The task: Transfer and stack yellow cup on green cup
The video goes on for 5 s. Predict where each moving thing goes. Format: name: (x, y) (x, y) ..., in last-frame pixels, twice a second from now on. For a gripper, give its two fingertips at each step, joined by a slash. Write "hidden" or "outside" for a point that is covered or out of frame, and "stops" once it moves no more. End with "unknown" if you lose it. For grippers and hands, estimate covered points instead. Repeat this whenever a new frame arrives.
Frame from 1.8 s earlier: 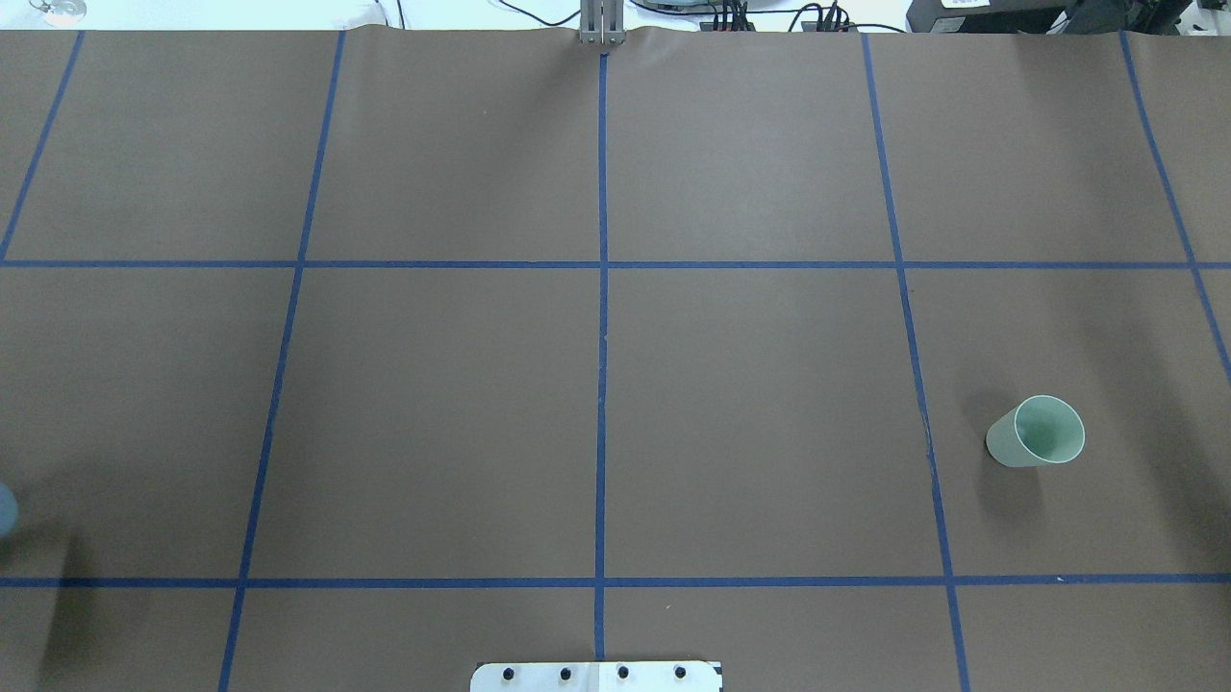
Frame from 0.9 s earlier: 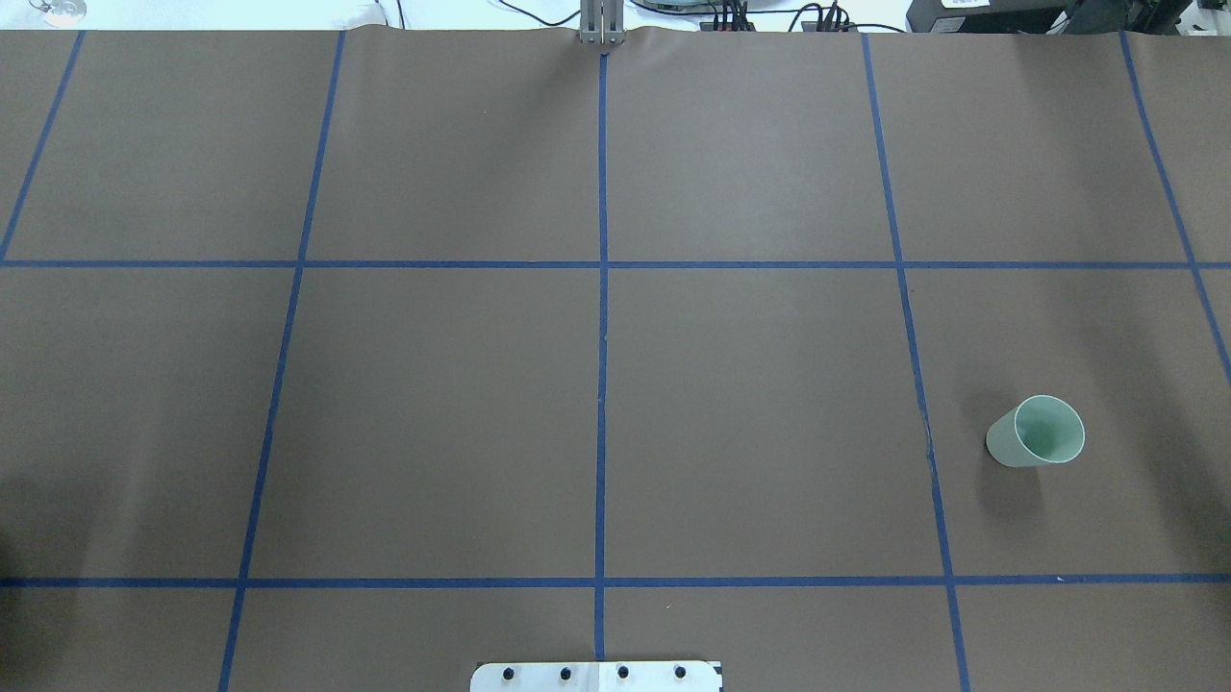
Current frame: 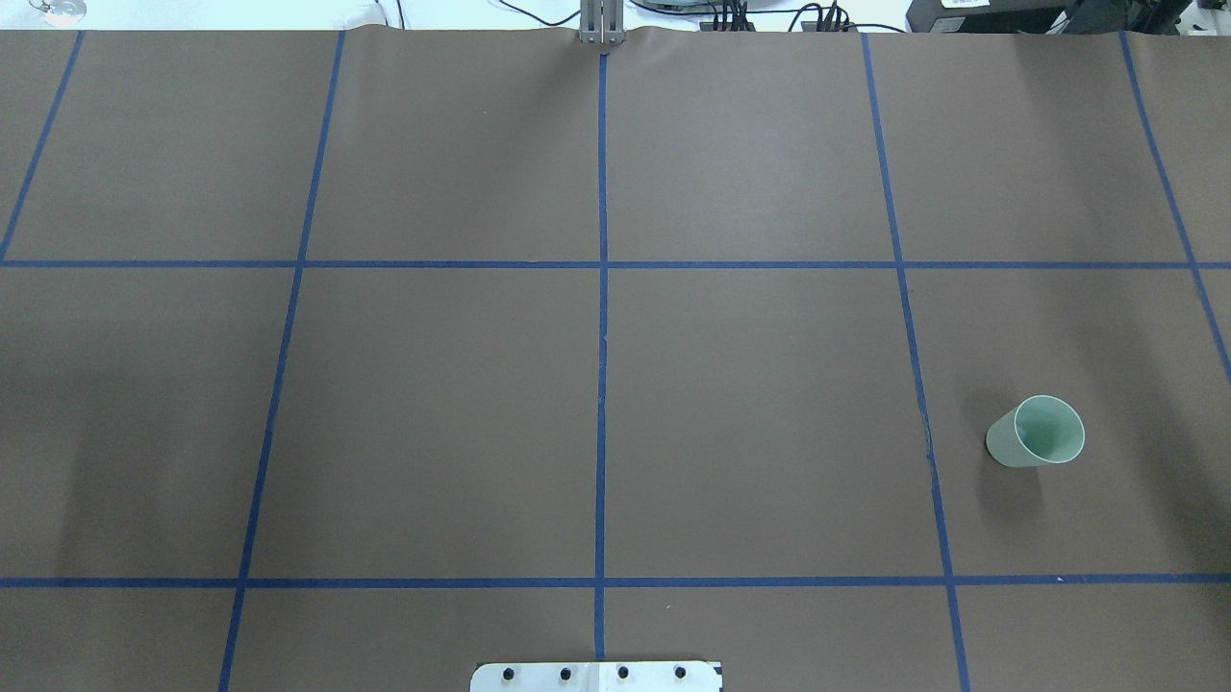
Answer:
yellow cup: hidden hidden hidden hidden (181, 83) (447, 195) (532, 267) (606, 331) (639, 355) (661, 360) (669, 356)
robot's left gripper: outside outside outside outside (195, 74)/(245, 93) (457, 191)/(498, 208) (556, 270)/(597, 289) (607, 322)/(646, 348) (639, 349)/(676, 379) (663, 352)/(701, 383) (670, 348)/(708, 378)
robot's right gripper: outside outside outside (1209, 209)/outside (1099, 197)/(1162, 194) (928, 198)/(996, 207) (783, 222)/(855, 233) (700, 239)/(774, 256) (677, 253)/(748, 275) (667, 275)/(735, 297) (667, 289)/(731, 310)

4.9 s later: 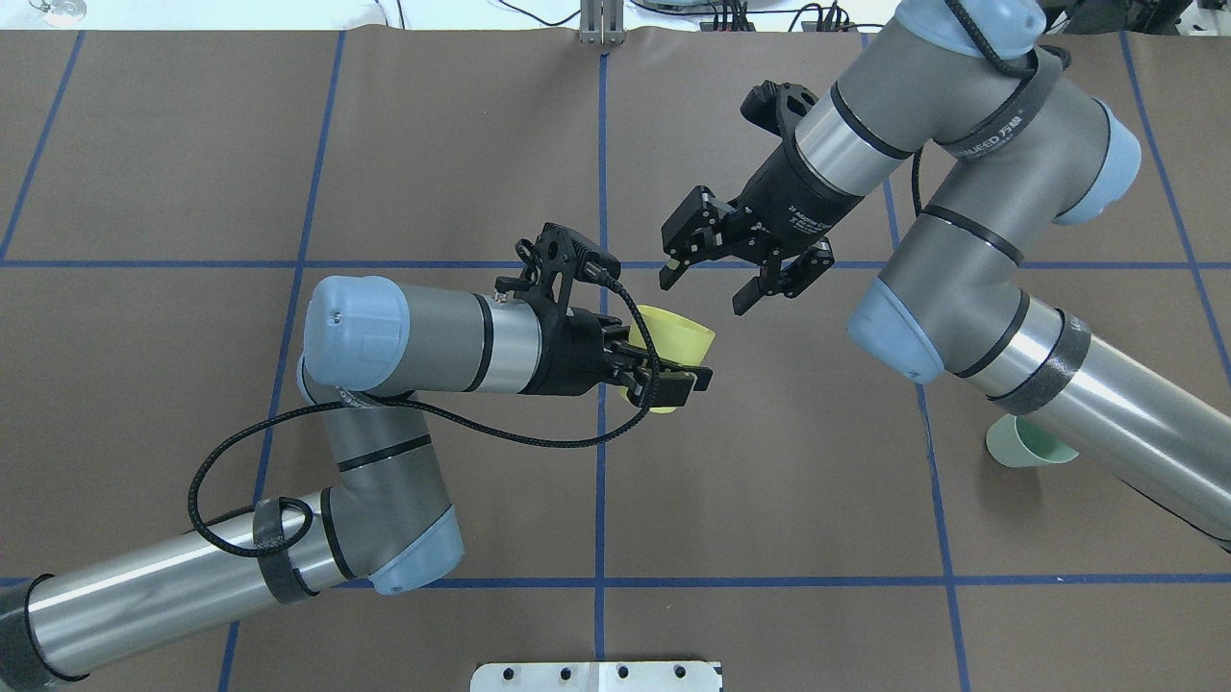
yellow cup: (669, 358) (669, 352) (669, 347) (669, 342) (671, 342) (681, 346) (748, 296) (815, 245) (891, 211) (1020, 279) (1067, 349)
robot's left gripper: (670, 348)/(708, 379) (669, 344)/(708, 375) (671, 336)/(710, 366) (672, 332)/(710, 363) (673, 332)/(712, 363) (665, 326)/(715, 365) (658, 315)/(711, 354) (634, 304)/(688, 339) (494, 250)/(557, 273) (305, 174)/(381, 188) (214, 156)/(292, 175)
robot's right gripper: (666, 285)/(732, 307) (666, 307)/(727, 327) (668, 333)/(723, 349) (682, 343)/(721, 354) (693, 346)/(703, 349) (698, 342)/(703, 343) (712, 333)/(717, 334) (781, 250)/(785, 251) (924, 204)/(928, 204) (1061, 270)/(1066, 270) (1098, 339)/(1103, 339)

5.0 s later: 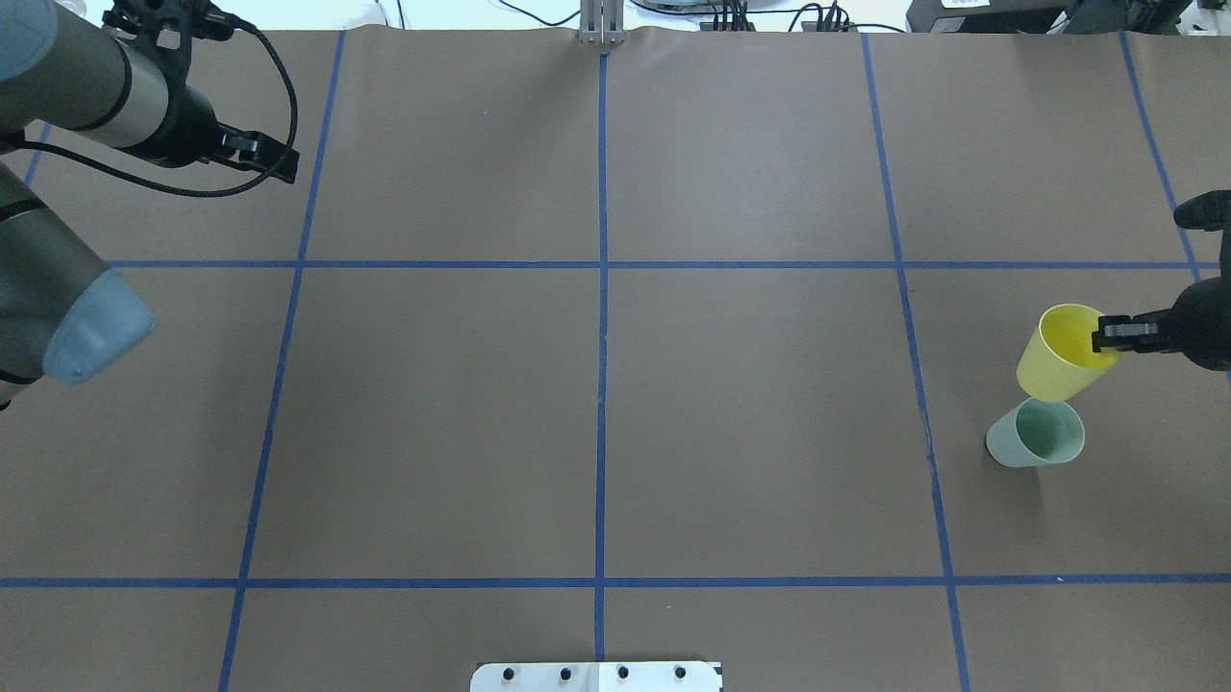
yellow cup: (1068, 352) (1076, 401) (1079, 407) (1071, 402) (1050, 420) stops
robot's left gripper: (213, 156)/(291, 175) (207, 157)/(285, 177) (207, 158)/(284, 177) (206, 159)/(283, 178) (205, 159)/(282, 178) (170, 136)/(248, 158) outside/(71, 121) outside outside outside outside
robot's right gripper: (1098, 341)/(1102, 341) (1103, 393)/(1108, 393) (1108, 397)/(1112, 397) (1097, 390)/(1101, 390) (1090, 388)/(1097, 388) (1070, 389)/(1129, 388) (1118, 342)/(1198, 332) outside outside outside outside

